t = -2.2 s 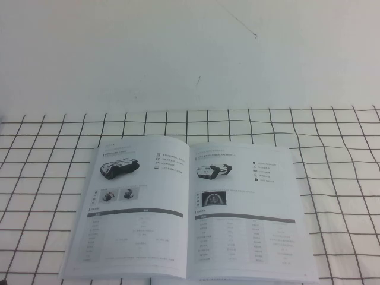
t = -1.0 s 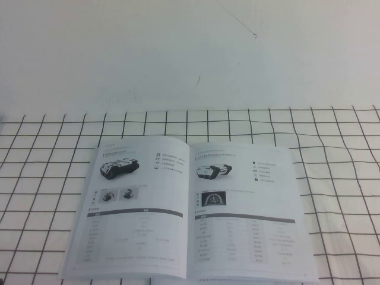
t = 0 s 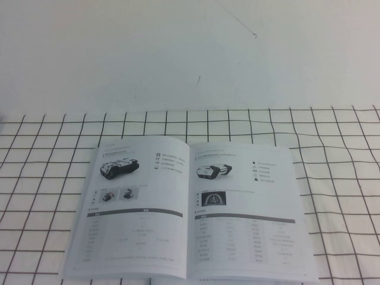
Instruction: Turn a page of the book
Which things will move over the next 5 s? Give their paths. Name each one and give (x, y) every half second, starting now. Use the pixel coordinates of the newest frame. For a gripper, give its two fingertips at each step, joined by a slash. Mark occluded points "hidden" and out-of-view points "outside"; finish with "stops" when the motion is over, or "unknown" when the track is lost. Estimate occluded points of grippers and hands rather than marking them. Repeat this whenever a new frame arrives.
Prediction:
robot's left gripper: outside outside (112, 158)/(112, 158) (166, 187)/(166, 187) (170, 219)/(170, 219) (171, 219)/(171, 219) (172, 219)/(172, 219) (175, 220)/(175, 220) stops
robot's right gripper: outside outside outside (310, 187)/(310, 187) (279, 202)/(296, 195) (278, 214)/(297, 210) (279, 210)/(300, 206) (282, 217)/(303, 214) (295, 221)/(316, 217) (285, 219)/(306, 216) (272, 209)/(291, 207)

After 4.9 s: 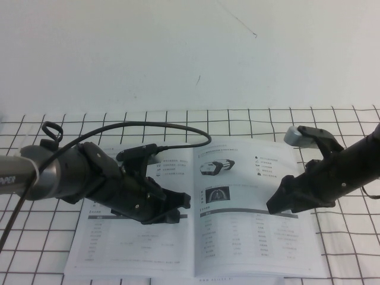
printed book page: (253, 207) (254, 207) (253, 206) (252, 205) (253, 205) (254, 205) (248, 198) (239, 186) (242, 181) (238, 177) (235, 173)
robot's left gripper: (176, 220)/(176, 220) (177, 219)/(177, 219) (177, 219)/(177, 219) (177, 219)/(177, 219) (177, 219)/(177, 219) (178, 220)/(178, 220) (180, 220)/(180, 220) (180, 221)/(180, 220) (180, 221)/(180, 221) (181, 215)/(181, 215) (188, 196)/(188, 196)
robot's right gripper: (270, 208)/(289, 207) (290, 222)/(310, 219) (277, 216)/(297, 215) (261, 205)/(279, 208) (272, 206)/(290, 204) (290, 215)/(311, 212) (275, 211)/(295, 212) (252, 198)/(267, 201) (237, 183)/(248, 187) (230, 163)/(236, 169) (229, 158)/(235, 165)

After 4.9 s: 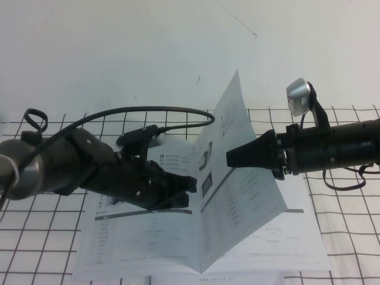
printed book page: (235, 173) (235, 172) (232, 168) (224, 159) (196, 157) (181, 161) (172, 167) (157, 175) (148, 190) (147, 204) (147, 204)
robot's left gripper: (185, 201)/(185, 201) (222, 239)/(222, 239) (275, 277)/(275, 277) (259, 218)/(259, 218) (203, 207)/(203, 207) (198, 239)/(198, 239) (201, 243)/(201, 243) (195, 237)/(195, 237) (176, 245)/(176, 245) (169, 236)/(169, 236) (169, 206)/(169, 206)
robot's right gripper: (229, 158)/(235, 165) (229, 157)/(235, 164) (228, 152)/(234, 160) (228, 145)/(233, 154) (231, 125)/(235, 133) (253, 172)/(256, 171) (271, 213)/(271, 213) (275, 224)/(275, 224) (278, 225)/(278, 225) (279, 225)/(279, 225) (287, 187)/(287, 187)

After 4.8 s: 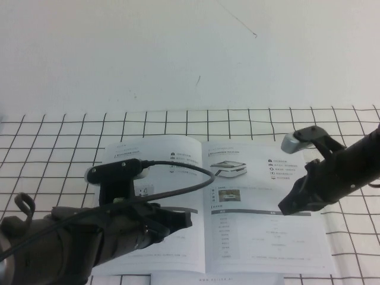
robot's left gripper: (164, 216)/(164, 216) (160, 147)/(160, 147) (203, 182)/(203, 182) (99, 229)/(99, 229) outside outside outside outside outside outside outside
robot's right gripper: (283, 208)/(283, 208) (326, 165)/(326, 165) outside outside outside outside stops

